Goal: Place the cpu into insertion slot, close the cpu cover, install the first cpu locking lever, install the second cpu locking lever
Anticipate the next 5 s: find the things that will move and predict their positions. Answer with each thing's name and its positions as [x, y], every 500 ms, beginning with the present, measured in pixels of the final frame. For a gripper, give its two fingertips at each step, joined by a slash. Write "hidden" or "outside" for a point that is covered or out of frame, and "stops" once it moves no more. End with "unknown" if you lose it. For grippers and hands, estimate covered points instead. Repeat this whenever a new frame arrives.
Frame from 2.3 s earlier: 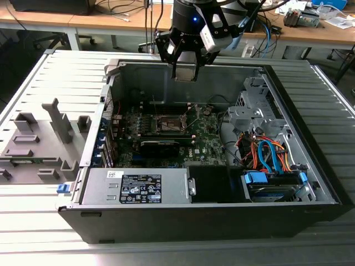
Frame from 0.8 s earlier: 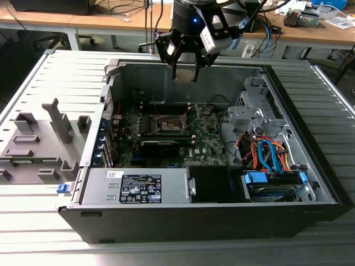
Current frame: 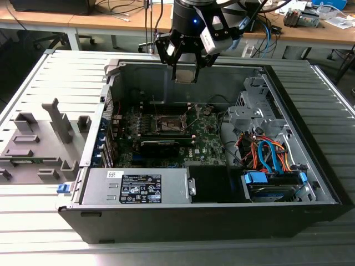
square silver CPU: [185, 76] [185, 77] [185, 78] [185, 78] [185, 79] [185, 79] [185, 80] [185, 80] [184, 84] stops
gripper: [194, 79]/[175, 78] [194, 80]/[175, 79] [194, 81]/[175, 80] [194, 81]/[175, 80] [194, 81]/[175, 80] [194, 82]/[175, 81] [194, 83]/[175, 82] [194, 84]/[175, 83] [194, 88]/[175, 87] stops

